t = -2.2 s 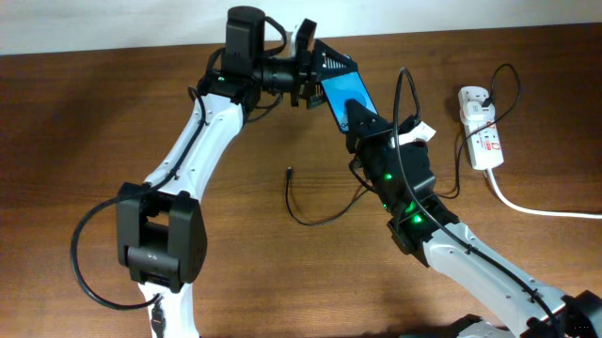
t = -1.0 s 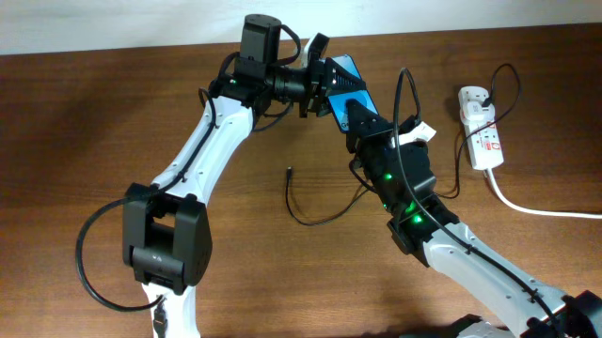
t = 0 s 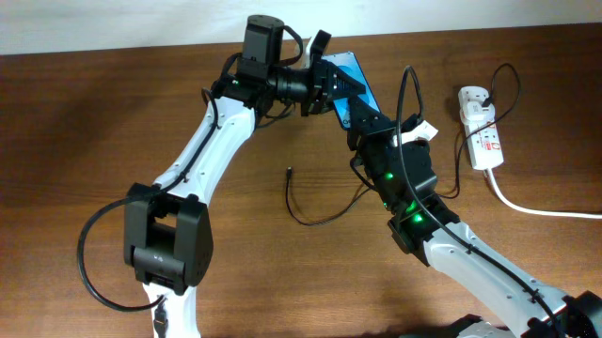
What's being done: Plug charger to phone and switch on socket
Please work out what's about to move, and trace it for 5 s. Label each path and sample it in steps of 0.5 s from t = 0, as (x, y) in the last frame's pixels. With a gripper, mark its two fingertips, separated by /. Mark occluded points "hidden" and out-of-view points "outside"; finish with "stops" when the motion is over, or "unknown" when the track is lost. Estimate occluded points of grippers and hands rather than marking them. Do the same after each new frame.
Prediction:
blue-screen smartphone: (351, 90) (356, 86) (356, 86) (357, 86) (338, 71) (301, 69) (252, 69) (224, 69) (215, 68) (207, 67) (184, 66)
robot's left gripper: (361, 93)/(365, 88) (364, 87)/(367, 83) (365, 86)/(368, 82) (365, 85)/(368, 81) (346, 70)/(348, 66) (322, 64)/(325, 61) (261, 69)/(262, 66) (234, 67)/(234, 63) (234, 67)/(234, 64) (219, 64)/(218, 61) (191, 63)/(190, 60)
robot's right gripper: (352, 102)/(352, 102) (356, 98)/(356, 99) (357, 98)/(357, 98) (357, 98)/(357, 98) (353, 95)/(351, 103) (350, 99)/(348, 110) (326, 155)/(336, 163) (319, 178)/(333, 180) (306, 162)/(338, 164) (292, 171)/(312, 174) (286, 174)/(305, 177)

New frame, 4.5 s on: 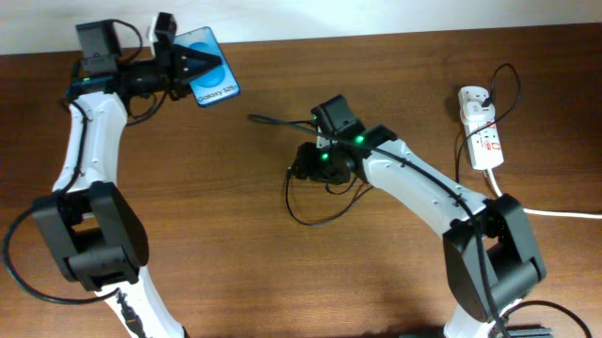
blue-screen smartphone: (207, 67) (184, 66) (177, 66) (178, 67) (178, 67) (178, 67) (185, 67) (203, 68) (247, 75) (276, 82) (284, 85)
robot's left gripper: (219, 64)/(218, 61) (191, 63)/(190, 60) (191, 63)/(190, 59) (191, 64)/(190, 61) (191, 64)/(190, 61) (191, 64)/(190, 61) (191, 64)/(190, 61) (219, 66)/(219, 63) (263, 74)/(262, 71) (296, 84)/(295, 81) (300, 86)/(300, 83)
robot's right gripper: (292, 171)/(312, 174) (286, 174)/(305, 177) (286, 172)/(301, 176) (281, 183)/(292, 186) (279, 180)/(291, 183) (281, 179)/(289, 181) (289, 183)/(289, 183) (290, 152)/(290, 152) (319, 186)/(319, 186) (313, 180)/(314, 180) (292, 166)/(292, 166)

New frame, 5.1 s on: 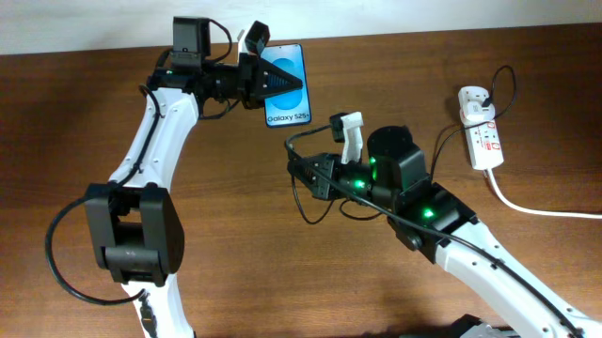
blue-screen smartphone: (285, 85) (290, 87) (290, 87) (290, 87) (292, 87) (293, 87) (294, 87) (295, 87) stops
robot's left gripper: (301, 86)/(301, 84) (306, 88)/(305, 85) (306, 88)/(305, 85) (306, 88)/(306, 86) (308, 88)/(308, 86) (309, 89)/(309, 87) (310, 89)/(310, 87) (311, 89)/(311, 87) stops
robot's right gripper: (291, 166)/(291, 166) (290, 158)/(290, 158) (294, 153)/(294, 153) (295, 152)/(295, 152) (296, 151)/(296, 151) (295, 150)/(295, 150) (297, 150)/(297, 150) (299, 150)/(299, 150) stops

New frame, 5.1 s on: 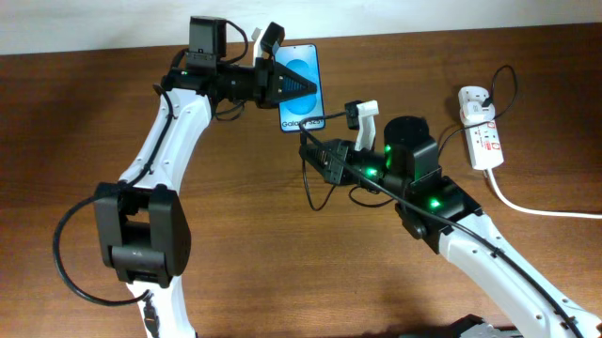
blue-screen smartphone: (300, 88) (301, 87) (307, 91) (310, 100) (293, 135) (288, 149) (285, 154) (282, 157) (273, 156) stops
black charger cable: (408, 161) (408, 161) (410, 163) (411, 166) (407, 175) (405, 178) stops
robot's left gripper: (316, 90)/(317, 89) (317, 89)/(318, 88) (323, 92)/(323, 91) (325, 103)/(326, 101) (302, 138)/(305, 137) (294, 156)/(298, 155) (290, 160)/(294, 160) (285, 161)/(299, 159) (270, 162)/(287, 160) (258, 164)/(278, 163) (256, 160)/(276, 160)
robot's right gripper: (305, 148)/(305, 148) (306, 147)/(306, 147) (308, 151)/(313, 152) (311, 158)/(328, 160) (317, 170)/(336, 172) (322, 178)/(343, 181) stops

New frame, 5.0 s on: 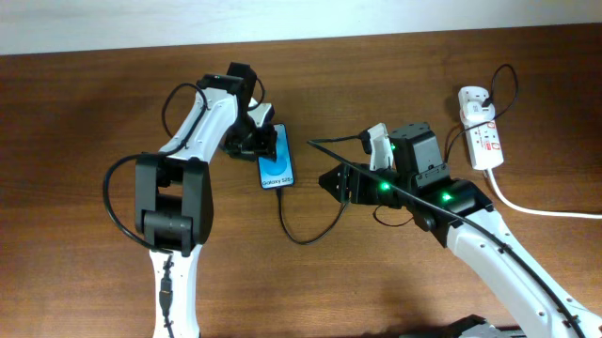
robot's left gripper: (256, 160)/(276, 160) (239, 110)/(262, 110) (148, 84)/(203, 82) stops
robot's right gripper: (322, 181)/(344, 183) (324, 185)/(344, 187) (387, 175)/(406, 179) (517, 152)/(518, 153) (543, 137)/(543, 137) (541, 116)/(541, 116) (510, 118)/(510, 118) (500, 121)/(500, 121) (494, 120)/(494, 120) (490, 123)/(490, 123) (489, 124)/(489, 124)

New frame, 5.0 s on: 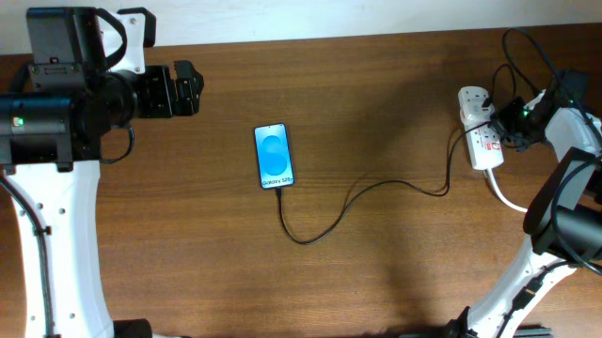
robot's right gripper: (489, 124)/(489, 124) (491, 122)/(491, 122) (489, 122)/(489, 122) (486, 125)/(486, 125) (502, 139)/(502, 139) (529, 106)/(530, 106) (431, 172)/(480, 171) (431, 171)/(480, 172) (426, 162)/(481, 145) (420, 189)/(474, 174) (415, 198)/(467, 184)

